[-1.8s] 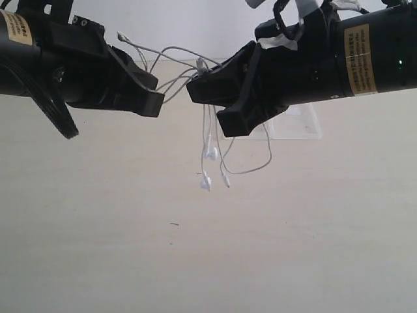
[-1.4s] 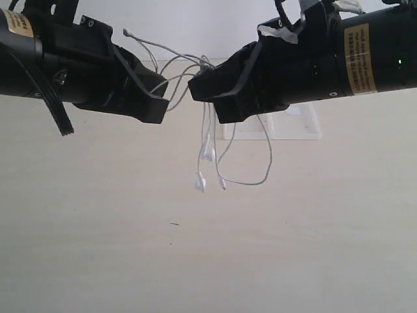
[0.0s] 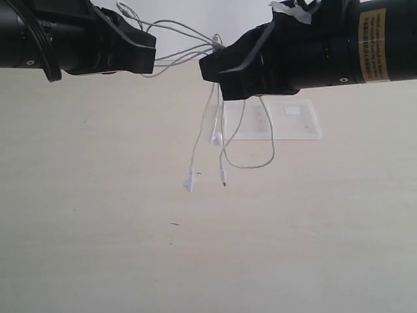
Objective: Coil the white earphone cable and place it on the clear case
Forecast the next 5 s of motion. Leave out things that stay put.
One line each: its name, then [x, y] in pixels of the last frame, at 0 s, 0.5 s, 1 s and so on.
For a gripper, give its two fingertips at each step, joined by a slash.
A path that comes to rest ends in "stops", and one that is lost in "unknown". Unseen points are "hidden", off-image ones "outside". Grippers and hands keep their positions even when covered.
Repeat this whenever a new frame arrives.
white earphone cable: [208, 85] [214, 92] [225, 75] [217, 72] [212, 77] [216, 76] [219, 75] [278, 61] [317, 56] [301, 70] [290, 73]
robot's left gripper: [151, 49]/[154, 49] [135, 53]/[178, 64] [127, 51]/[171, 68] [120, 63]/[160, 86] [119, 66]/[158, 92] [99, 33]/[158, 70] outside outside stops
robot's right gripper: [211, 104]/[213, 103] [208, 106]/[210, 106] [223, 94]/[225, 94] [228, 91]/[230, 91] [222, 101]/[224, 101] [223, 104]/[225, 104] [231, 98]/[233, 98] [283, 69]/[285, 68] [333, 71]/[335, 70] [314, 86]/[316, 84] [299, 92]/[299, 91]

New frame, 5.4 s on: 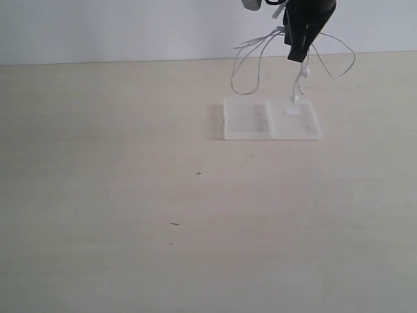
white earphone cable: [287, 63] [279, 78] [282, 76] [285, 73] [287, 70] [286, 68] [285, 67] [282, 66] [278, 66] [280, 66] [284, 66]
robot's right gripper: [299, 84]/[299, 83] [298, 99]/[298, 97] [299, 109]/[299, 108] [300, 105]/[300, 103] [301, 91]/[302, 90] [300, 91]/[301, 90] [300, 90]/[300, 89] [298, 90]/[299, 88] [295, 90]/[296, 89] [295, 90]/[296, 89] [299, 89]/[300, 88]

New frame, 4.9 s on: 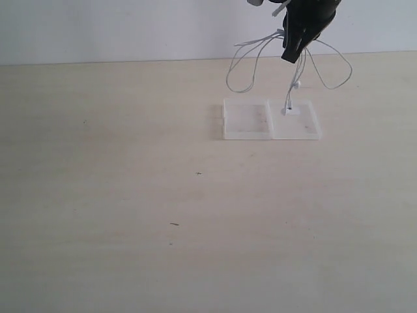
white earphone cable: [284, 66] [283, 66] [283, 65] [283, 65] [285, 70] [287, 75] [278, 71] [274, 68] [271, 69] [268, 74] [267, 74]
robot's left gripper: outside outside outside outside outside outside [170, 21]/[171, 22] [146, 13]/[146, 13] [232, 32]/[233, 32] [231, 31]/[231, 32] [244, 59]/[244, 59]
robot's right gripper: [299, 89]/[300, 88] [299, 89]/[300, 88] [299, 89]/[300, 87] [299, 89]/[300, 87] [297, 89]/[298, 88] [302, 100]/[303, 99] [295, 97]/[296, 96] [292, 92]/[293, 90] [286, 90]/[287, 89] [283, 99]/[284, 98] [278, 97]/[279, 96]

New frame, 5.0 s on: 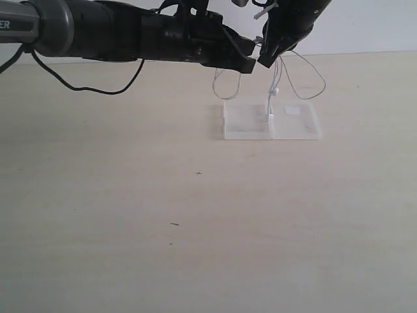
white earphone cable: [267, 74] [270, 70] [287, 61] [283, 90] [276, 108] [272, 114] [271, 115] stops
robot's left gripper: [244, 59]/[244, 59] [259, 73]/[259, 73] [273, 50]/[274, 50] outside outside outside outside outside outside outside outside
robot's right gripper: [278, 97]/[279, 96] [279, 91]/[279, 90] [296, 83]/[297, 82] [301, 110]/[302, 109] [283, 132]/[284, 131] [273, 145]/[273, 144] [270, 152]/[274, 144] [269, 151]/[277, 131] [274, 107]/[284, 99] outside [372, 76]/[372, 76]

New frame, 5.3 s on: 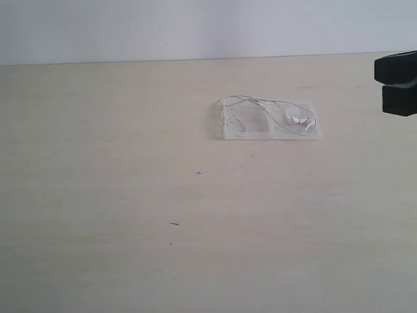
robot's right gripper: [384, 107]/[385, 107] [386, 105]/[386, 105] [386, 105]/[386, 105] [386, 105]/[386, 105] [386, 105]/[386, 105] [386, 105]/[386, 105] [386, 104]/[387, 104] [386, 105]/[386, 105] [386, 105]/[386, 105] [386, 105]/[386, 105] outside

